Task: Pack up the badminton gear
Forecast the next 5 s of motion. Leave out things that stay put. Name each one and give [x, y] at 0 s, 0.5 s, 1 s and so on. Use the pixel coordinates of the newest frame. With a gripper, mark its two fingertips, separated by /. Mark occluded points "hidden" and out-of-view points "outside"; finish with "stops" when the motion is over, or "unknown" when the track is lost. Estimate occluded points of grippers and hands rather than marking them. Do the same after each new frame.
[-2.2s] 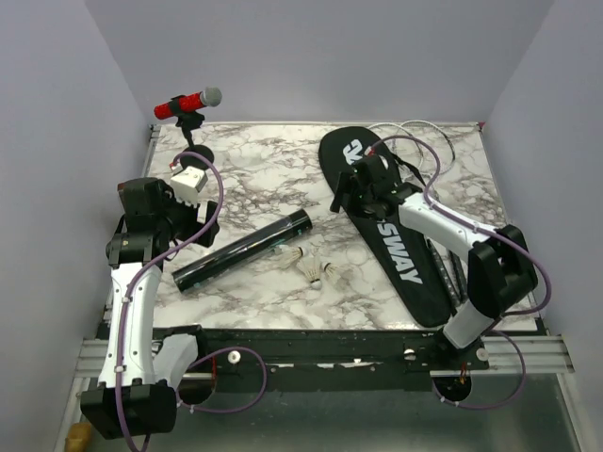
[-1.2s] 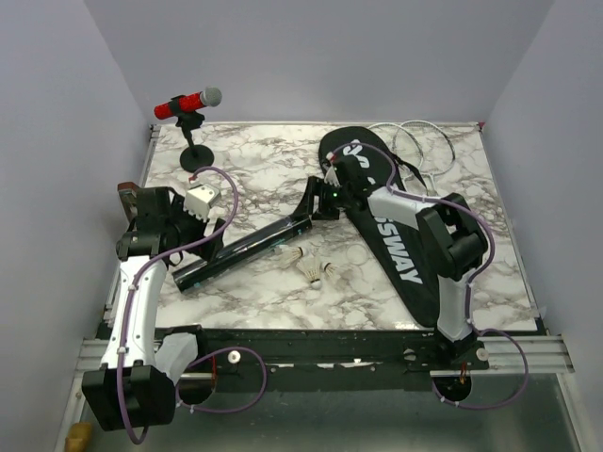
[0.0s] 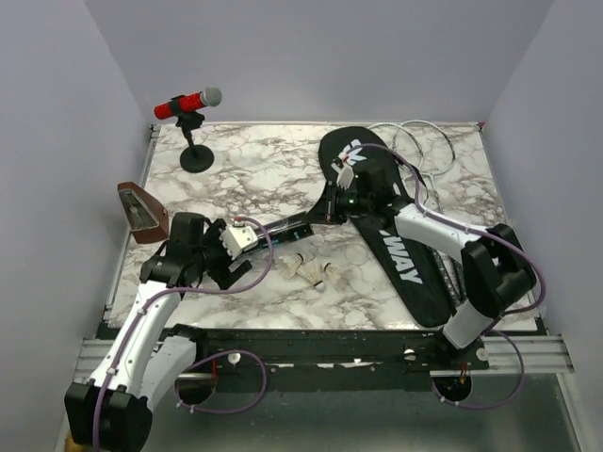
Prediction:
black shuttlecock tube: [243, 245] [236, 255] [233, 264] [229, 272] [226, 280] [226, 283] [226, 284] [226, 282] [226, 280] stops
white shuttlecock: [335, 273] [335, 273] [335, 273] [335, 273] [335, 273] [335, 273] [335, 273] [335, 271] [325, 255] [316, 247] [307, 263]
robot's left gripper: [227, 245]/[243, 272] [238, 246]/[246, 278] [243, 254]/[247, 284] [245, 264]/[248, 290] [242, 268]/[245, 293] [240, 273]/[242, 298] [240, 275]/[242, 301] [240, 273]/[242, 298] [238, 271]/[241, 296] [241, 271]/[244, 295] [245, 266]/[248, 291]
robot's right gripper: [303, 221]/[303, 221] [293, 238]/[293, 238] [291, 251]/[291, 251] [285, 261]/[285, 261] [305, 245]/[323, 245] [335, 275]/[353, 281] [335, 269]/[348, 276] [338, 270]/[340, 271] [329, 252]/[329, 252] [326, 251]/[326, 251] [320, 264]/[320, 264]

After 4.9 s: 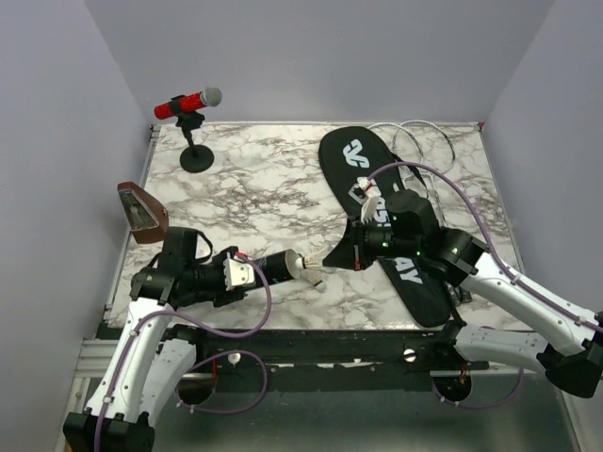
black shuttlecock tube: [228, 277] [226, 277] [226, 281] [226, 282] [227, 285] [227, 287] [227, 289] [227, 290] [228, 289] [230, 285] [236, 277]
white shuttlecock: [311, 262] [297, 265] [291, 269] [290, 272] [290, 273] [289, 275] [289, 279] [289, 281] [290, 279] [290, 268] [290, 251]
white shuttlecock: [312, 274] [312, 274] [312, 274] [312, 274] [312, 274] [312, 274] [312, 274] [311, 274] [312, 267] [320, 242] [317, 222]
white shuttlecock: hidden hidden hidden [291, 264] [291, 264] [291, 264] [291, 264] [291, 263] [290, 257] [288, 246] hidden
robot's left gripper: [245, 268]/[248, 293] [247, 267]/[248, 293] [249, 270]/[250, 296] [250, 272]/[251, 299] [250, 273]/[251, 299] [249, 274]/[251, 301] [249, 278]/[250, 305] [249, 279]/[250, 305] [249, 279]/[250, 306] [252, 270]/[255, 296] [255, 261]/[260, 287]
robot's right gripper: [323, 262]/[323, 262] [307, 263]/[307, 263] [288, 274]/[288, 274] [293, 270]/[304, 260] [307, 262]/[323, 255] [314, 248]/[336, 248] [307, 253]/[326, 255] [309, 261]/[319, 262] [315, 257]/[315, 257] [338, 227]/[338, 227] [331, 207]/[331, 207]

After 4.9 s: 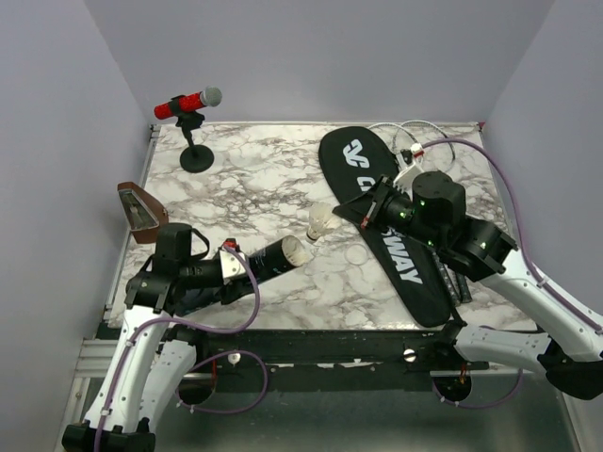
black shuttlecock tube: [236, 278] [236, 276] [238, 272] [238, 273] [237, 274] [236, 274] [230, 280] [227, 287] stops
white shuttlecock: [320, 221] [305, 225] [294, 237] [292, 240] [292, 243] [285, 245] [285, 256] [285, 268] stops
robot's left gripper: [255, 262]/[259, 288] [256, 260]/[260, 286] [257, 256]/[262, 281] [257, 256]/[262, 282] [256, 259]/[261, 285] [255, 258]/[260, 284] [254, 261]/[258, 288] [251, 270]/[255, 298] stops
robot's right gripper: [335, 209]/[335, 209] [318, 213]/[318, 213] [302, 233]/[304, 234] [301, 238]/[315, 241] [302, 231]/[312, 232] [290, 244]/[299, 244] [321, 201]/[343, 206] [279, 220]/[304, 220] [272, 233]/[293, 230] [280, 236]/[296, 233] [287, 240]/[295, 238]

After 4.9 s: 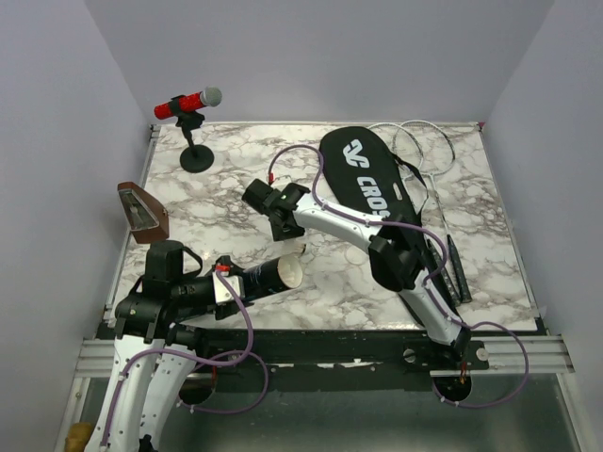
black shuttlecock tube: [226, 289] [226, 289] [230, 284] [240, 269] [240, 268] [240, 268] [239, 265] [240, 268] [237, 270] stops
white shuttlecock: [285, 272] [285, 272] [284, 261] [282, 235] hidden hidden hidden hidden hidden hidden hidden
white shuttlecock: [293, 248] [291, 245] [310, 220] [321, 202] [295, 201] [292, 213] [287, 224] [288, 233] [289, 240] stops
robot's left gripper: [251, 274]/[255, 302] [251, 273]/[255, 300] [251, 270]/[256, 298] [254, 252]/[263, 276] [254, 250]/[263, 275] [254, 249]/[263, 274] [253, 246]/[263, 271] [253, 249]/[261, 275] stops
robot's right gripper: [285, 238]/[294, 236] [294, 236]/[294, 236] [315, 206]/[315, 206] [332, 192]/[332, 192] [306, 190]/[306, 190] [303, 204]/[303, 204] [286, 218]/[302, 221] [290, 210]/[309, 210] [288, 223]/[307, 219] [296, 232]/[315, 226] [277, 244]/[296, 238]

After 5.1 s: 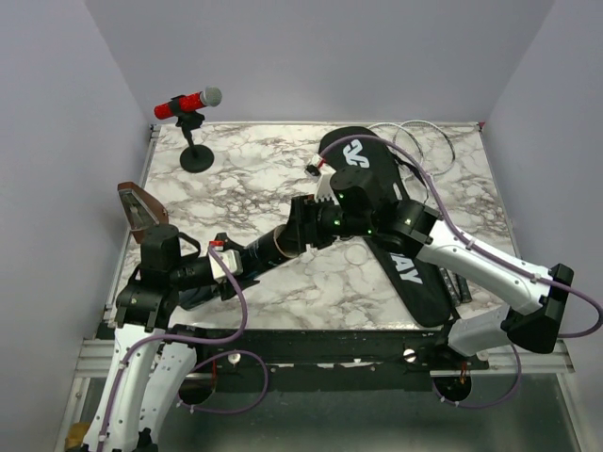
white shuttlecock: [285, 242] [289, 233] [292, 249] [292, 251] [290, 251] [285, 249] [285, 249] [285, 252] stops
robot's left gripper: [254, 252]/[260, 279] [254, 252]/[260, 280] [252, 257]/[258, 284] [252, 258]/[258, 285] [252, 257]/[258, 284] [253, 257]/[259, 284] [253, 257]/[259, 284] [253, 256]/[259, 284] [248, 262]/[254, 289] stops
robot's right gripper: [274, 247]/[292, 241] [275, 238]/[295, 232] [328, 221]/[351, 219] [310, 233]/[332, 230] [299, 244]/[317, 240] [290, 247]/[306, 244] [288, 245]/[305, 241] [311, 229]/[330, 225] [334, 250]/[349, 249] [341, 248]/[353, 246] [342, 251]/[347, 250]

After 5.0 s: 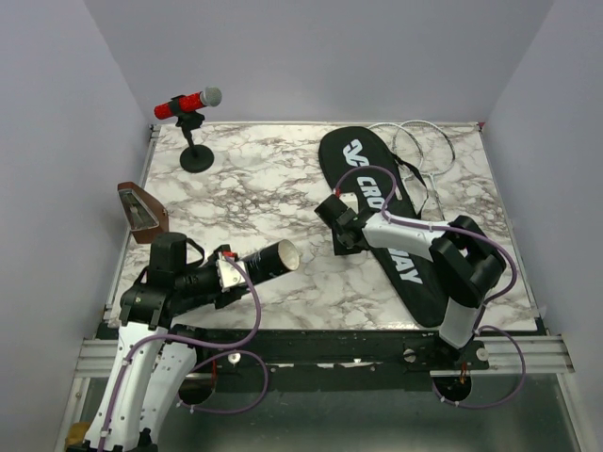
clear plastic tube lid: [356, 254] [356, 254] [336, 226] [315, 225] [306, 234] [304, 239] [300, 240] [295, 242] [293, 242] stops
white shuttlecock: [284, 257] [284, 254] [282, 250] [283, 248] [283, 244] [283, 244] [283, 244] [283, 244] hidden hidden hidden
robot's left gripper: [245, 264]/[251, 290] [244, 262]/[251, 288] [244, 259]/[252, 284] [249, 256]/[256, 282] stops
robot's right gripper: [342, 251]/[347, 250] [343, 251]/[343, 251] [328, 207]/[328, 207] [310, 222]/[310, 222] [304, 228]/[304, 228] [303, 233]/[303, 233] [299, 236]/[299, 236] [295, 238]/[295, 238] [289, 241]/[289, 241] [286, 243]/[286, 243] [283, 244]/[283, 244]

